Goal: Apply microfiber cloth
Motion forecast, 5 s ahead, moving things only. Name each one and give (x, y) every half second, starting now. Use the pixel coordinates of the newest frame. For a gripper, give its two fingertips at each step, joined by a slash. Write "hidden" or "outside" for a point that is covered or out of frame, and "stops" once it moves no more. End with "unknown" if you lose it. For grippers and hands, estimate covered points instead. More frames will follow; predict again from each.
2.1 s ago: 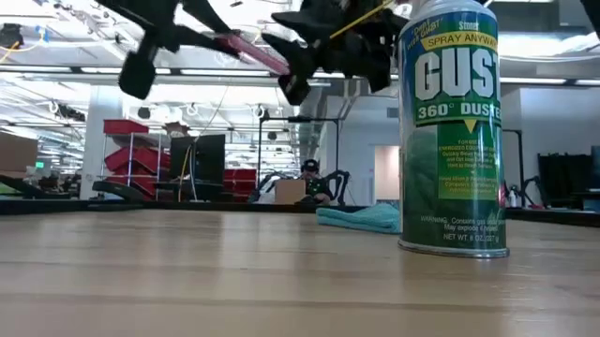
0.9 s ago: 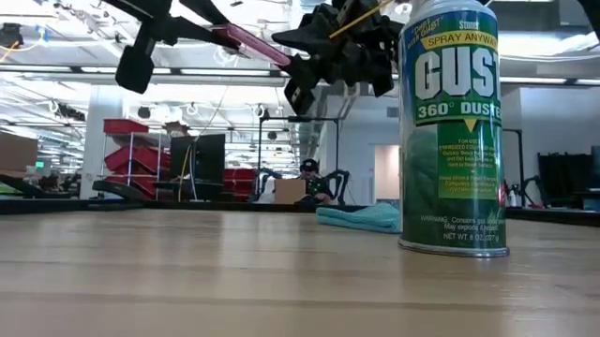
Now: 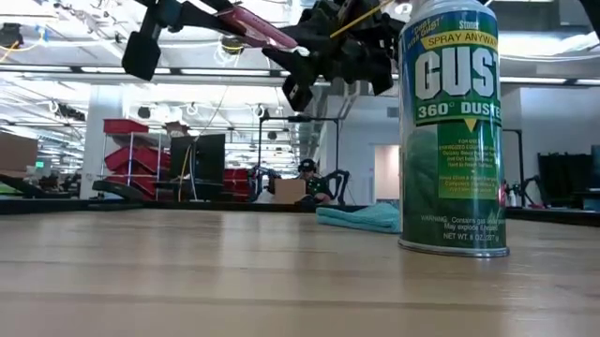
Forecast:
pink smartphone: (255, 27) (256, 26) (251, 32) (246, 26) (238, 13) (215, 15) (200, 33) (182, 85) (176, 150) (183, 194) (188, 220)
left gripper: (245, 33)/(237, 12) (244, 32)/(236, 11) (243, 33)/(247, 20) (240, 28)/(244, 10) (251, 3)/(247, 0) (230, 6)/(227, 1) (216, 16)/(212, 11) (199, 60)/(196, 57) (195, 130)/(192, 122) (209, 162)/(203, 152) (221, 162)/(213, 156)
right gripper: (262, 51)/(267, 27) (259, 49)/(262, 24) (250, 42)/(257, 24) (246, 36)/(251, 17) (254, 39)/(261, 19) (293, 40)/(295, 31) (323, 60)/(325, 56) (337, 79)/(339, 74) (337, 78)/(338, 73) (338, 75)/(340, 70) (343, 71)/(345, 66)

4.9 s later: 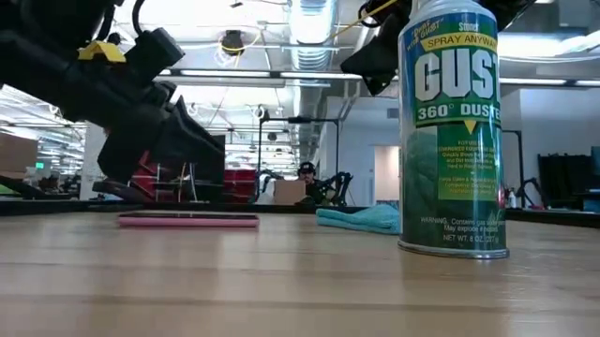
pink smartphone: (188, 220) (188, 220) (187, 220) (193, 220) (201, 220) (201, 220) (201, 220) (199, 222) stops
left gripper: (223, 157)/(215, 153) (206, 164)/(201, 158) (179, 179)/(179, 175) (169, 199)/(173, 196) (173, 204)/(177, 202) (176, 197)/(180, 195) (181, 209)/(185, 206) (193, 208)/(197, 204) (202, 200)/(205, 195) (186, 206)/(188, 201) (170, 222)/(172, 216)
right gripper: (340, 69)/(342, 65) (322, 110)/(324, 105) (281, 141)/(281, 135) (264, 168)/(262, 162) (266, 200)/(263, 194) (266, 201)/(263, 195) (268, 216)/(265, 211) (266, 227)/(263, 222) (262, 227)/(259, 223) stops

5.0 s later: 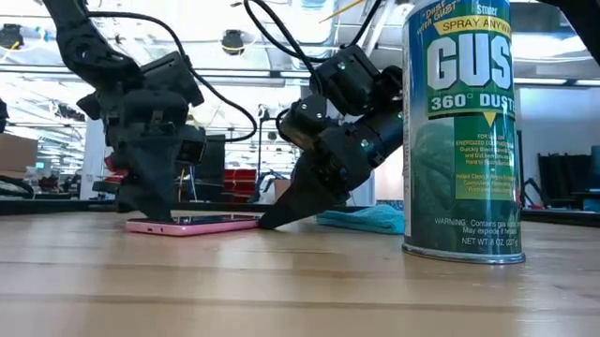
pink smartphone: (195, 224) (194, 223) (194, 222) (197, 221) (206, 227) (205, 227) (204, 227) (204, 227) (205, 226) (207, 225) (210, 224)
left gripper: (170, 222)/(172, 216) (202, 219)/(209, 215) (194, 222)/(201, 216) (194, 226)/(200, 214) (219, 198)/(215, 195) (215, 147)/(211, 144) (210, 109)/(206, 107) (208, 98)/(205, 95) (211, 97)/(208, 94) (209, 100)/(207, 97) (208, 102)/(206, 99)
right gripper: (261, 227)/(258, 223) (258, 228)/(255, 224) (259, 229)/(256, 225) (262, 230)/(259, 226) (257, 225)/(254, 220) (256, 224)/(253, 220) (242, 204)/(239, 200) (214, 179)/(212, 175) (205, 191)/(203, 187) (210, 202)/(208, 197) (215, 212)/(212, 208)

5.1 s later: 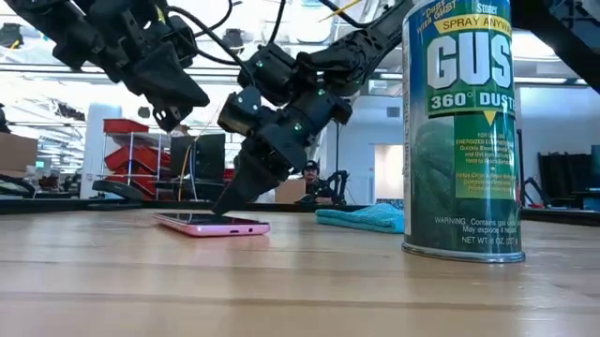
pink smartphone: (210, 224) (221, 221) (232, 219) stops
left gripper: (208, 103)/(206, 99) (202, 103)/(200, 99) (190, 124)/(190, 120) (170, 164)/(176, 156) (151, 198)/(163, 181) (144, 214)/(160, 193) (159, 207)/(175, 186) (179, 208)/(195, 186) (191, 214)/(210, 193) stops
right gripper: (216, 214)/(213, 210) (226, 212)/(224, 208) (240, 200)/(237, 197) (250, 192)/(247, 189) (267, 206)/(263, 202) (274, 213)/(270, 209) (269, 211)/(265, 207) (269, 212)/(265, 208) (272, 213)/(268, 210) (265, 211)/(262, 207) (270, 217)/(266, 213)

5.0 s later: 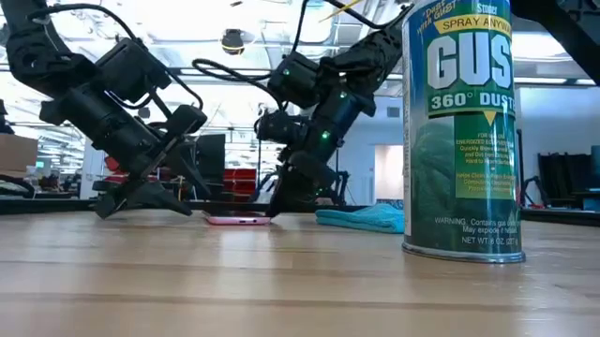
pink smartphone: (236, 217) (230, 217) (223, 216) (224, 215) (226, 213) (219, 206) (215, 201) (212, 161) (209, 111) (213, 107) (217, 118)
left gripper: (191, 214)/(210, 196) (193, 214)/(216, 198) (195, 214)/(221, 201) (200, 210)/(226, 197) (207, 205)/(230, 191) (225, 201)/(235, 190) (229, 198)/(234, 192) (227, 155)/(231, 150) (224, 102)/(228, 96) (230, 95)/(234, 90) (234, 105)/(238, 100)
right gripper: (270, 217)/(266, 213) (264, 218)/(260, 214) (257, 219)/(253, 215) (252, 216)/(248, 212) (247, 211)/(243, 208) (240, 201)/(237, 196) (236, 199)/(233, 195) (244, 178)/(241, 174) (255, 151)/(252, 147) (265, 143)/(262, 139) (269, 144)/(265, 140)

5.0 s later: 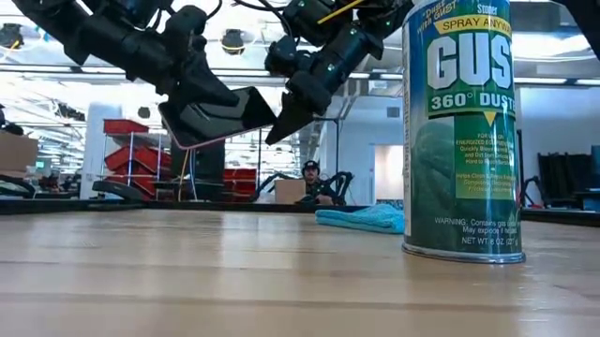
pink smartphone: (217, 118) (236, 137) (262, 128) (240, 104) (229, 90) (221, 79) (210, 62) (219, 60) (226, 54) (232, 48) (235, 45)
left gripper: (234, 105)/(238, 100) (243, 122)/(247, 117) (255, 124)/(259, 122) (234, 98)/(237, 94) (223, 83)/(226, 80) (215, 72)/(218, 69) (203, 54)/(207, 51) (216, 48)/(220, 48) (222, 42)/(225, 42) (226, 37)/(229, 36) (229, 34)/(232, 32)
right gripper: (269, 144)/(265, 140) (280, 137)/(277, 134) (233, 94)/(231, 89) (280, 63)/(277, 59) (337, 58)/(335, 55) outside outside outside outside outside outside

